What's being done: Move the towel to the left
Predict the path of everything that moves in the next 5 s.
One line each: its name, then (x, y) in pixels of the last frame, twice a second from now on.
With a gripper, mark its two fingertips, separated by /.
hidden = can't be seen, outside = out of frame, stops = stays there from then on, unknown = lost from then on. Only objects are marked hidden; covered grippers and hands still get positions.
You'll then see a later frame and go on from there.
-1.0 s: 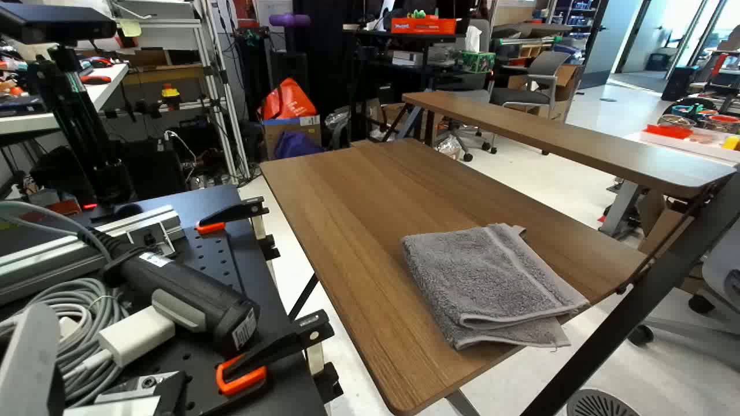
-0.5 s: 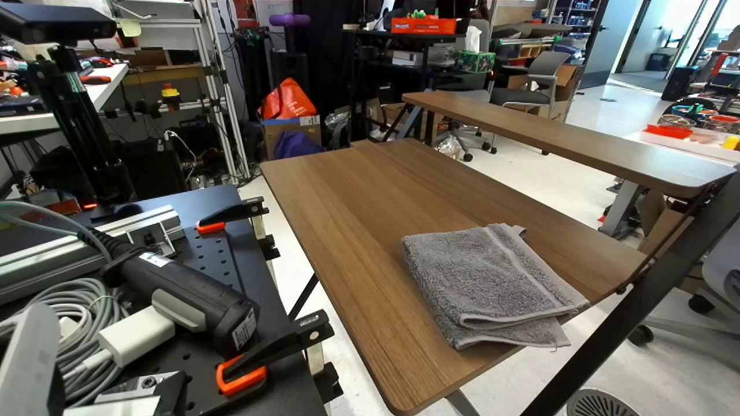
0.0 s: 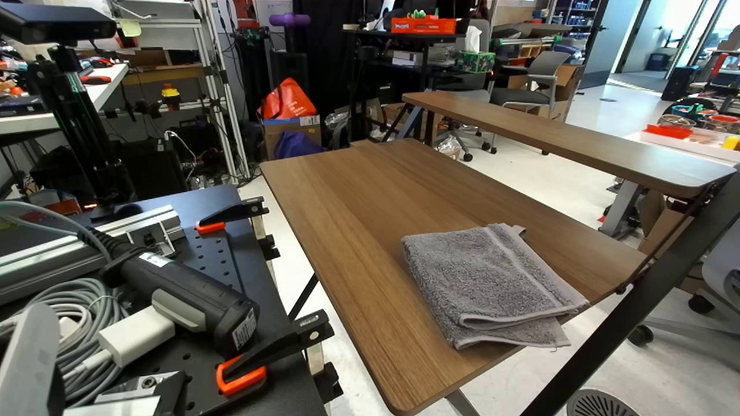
folded gray towel: (489, 283) (489, 283) (489, 283) (489, 283) (489, 283) (486, 277) (479, 265) (452, 228) (425, 208) (420, 202) (417, 198)
black Robotiq gripper: outside outside (426, 167)/(492, 208) (453, 217)/(521, 266) (465, 241)/(531, 291) (463, 248)/(524, 293) (454, 244)/(512, 280) (432, 214)/(483, 236) (410, 195)/(454, 209) (406, 185)/(452, 199) (404, 179)/(450, 193)

